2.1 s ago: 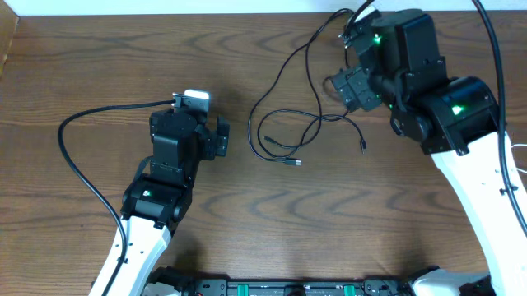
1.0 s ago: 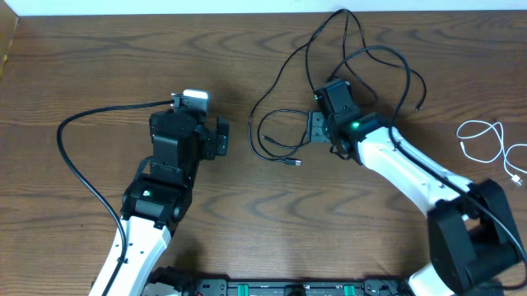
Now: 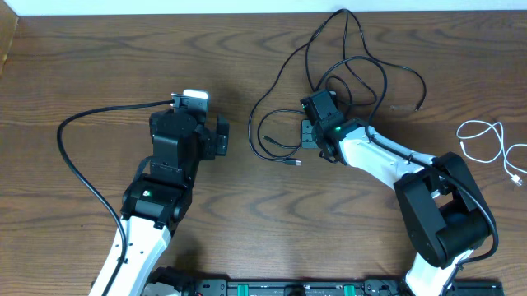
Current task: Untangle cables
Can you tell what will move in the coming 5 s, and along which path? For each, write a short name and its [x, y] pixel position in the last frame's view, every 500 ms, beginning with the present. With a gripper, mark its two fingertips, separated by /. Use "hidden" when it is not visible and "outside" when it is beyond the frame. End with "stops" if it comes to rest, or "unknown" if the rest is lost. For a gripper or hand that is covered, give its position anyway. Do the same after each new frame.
black USB cable: [321, 74] [321, 74] [321, 76] [318, 84] [319, 88] [322, 91] [328, 99] [337, 111] [346, 123] stops
black cable with white-tipped plug: [319, 95] [319, 95] [320, 97] [329, 100] [346, 99] [364, 96] [372, 102] [375, 116] [378, 129] [379, 129] [371, 113]
robot's left gripper: [173, 109]/[218, 116] [173, 109]/[218, 116] [173, 109]/[218, 116] [173, 109]/[218, 116] [180, 109]/[224, 118] [209, 112]/[249, 128] [212, 113]/[251, 129] [212, 111]/[251, 128] [212, 111]/[251, 127] [212, 112]/[251, 128] [216, 113]/[255, 130]
robot's right gripper: [308, 130]/[323, 131] [312, 131]/[322, 132] [319, 131]/[319, 131] [341, 56]/[341, 56] [411, 8]/[411, 8] outside outside outside outside outside outside

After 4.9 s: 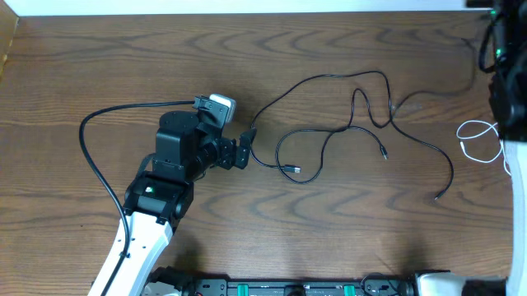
black USB cable: [348, 125] [348, 125] [337, 125] [328, 125] [328, 125] [328, 125] [328, 126] [331, 126] [337, 123] [341, 128] [350, 138]
black cable with white-tipped plug: [375, 115] [356, 105] [358, 105] [361, 105] [361, 105] [361, 105] [360, 106] [364, 102] [378, 91] [421, 112] [452, 136]
robot's right gripper: outside [389, 10]/[406, 6] [351, 89]/[388, 83] [308, 141]/[338, 120] [318, 149]/[337, 118] [316, 142]/[332, 111] [319, 144]/[328, 126] [332, 133]/[332, 133] [394, 4]/[394, 4] outside outside

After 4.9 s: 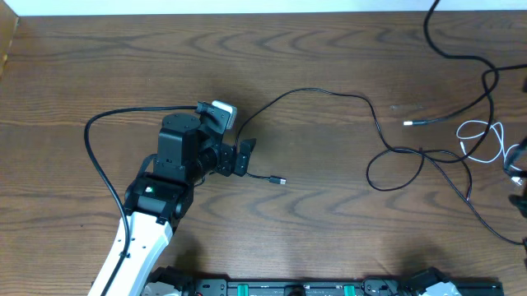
black cable with white-tipped plug: [457, 132] [432, 156] [429, 159] [426, 162] [424, 164] [424, 164] [424, 164] [424, 164] [424, 164] stops
robot's right gripper: outside [468, 33]/[468, 33] [489, 65]/[489, 65] [403, 85]/[422, 88] [370, 122]/[388, 121] [360, 136]/[380, 132] [353, 149]/[374, 144] [351, 146]/[375, 138] [345, 131]/[374, 119] [344, 116]/[373, 101] [360, 116]/[390, 102]

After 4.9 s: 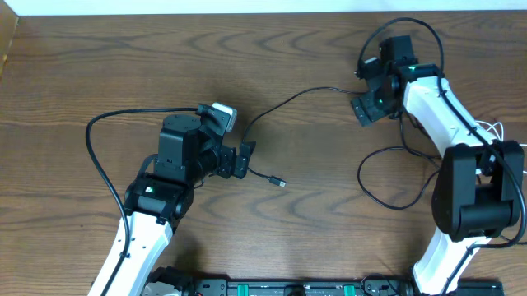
black USB cable: [356, 136] [356, 136] [357, 136] [357, 136] [395, 110] [444, 79] [493, 47] [476, 46] [461, 54] [472, 67] [483, 80]
black cable with white-tipped plug: [426, 161] [428, 157] [428, 156] [428, 156] [420, 146] [410, 133] [400, 119] stops
robot's right gripper: [359, 114]/[389, 100] [350, 104]/[379, 91] [370, 105]/[401, 91] [375, 126]/[405, 116] [388, 127]/[388, 127] outside outside outside outside outside outside

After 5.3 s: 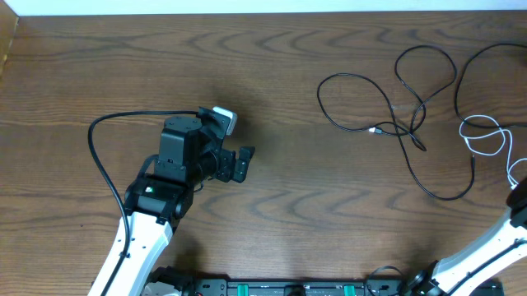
black cable with white-tipped plug: [399, 117] [399, 117] [399, 117] [399, 117] [398, 117] [398, 116] [402, 116] [410, 123] [416, 130] [420, 133] [425, 133]
robot's right gripper: outside [459, 63]/[487, 96] [407, 101]/[446, 114] [404, 122]/[436, 133] [410, 125]/[416, 128] [404, 125]/[404, 125] [436, 38]/[436, 38] outside outside outside outside

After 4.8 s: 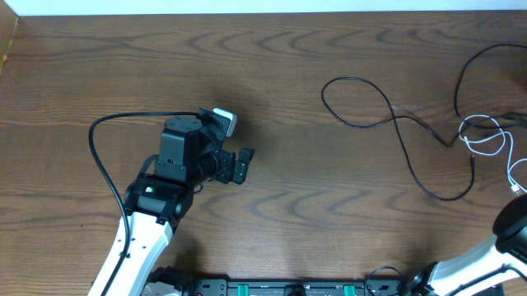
black cable with white-tipped plug: [424, 133] [427, 134] [428, 134] [429, 135] [429, 136] [428, 136] [429, 134] [430, 131] [437, 131] [463, 115] [486, 129]
robot's right gripper: outside [463, 95]/[498, 121] [399, 108]/[440, 102] [394, 130]/[425, 109] [381, 120]/[411, 97] [366, 124]/[396, 103] [371, 132]/[401, 112] [384, 122]/[387, 120] [393, 120]/[393, 120] [494, 48]/[494, 48] outside

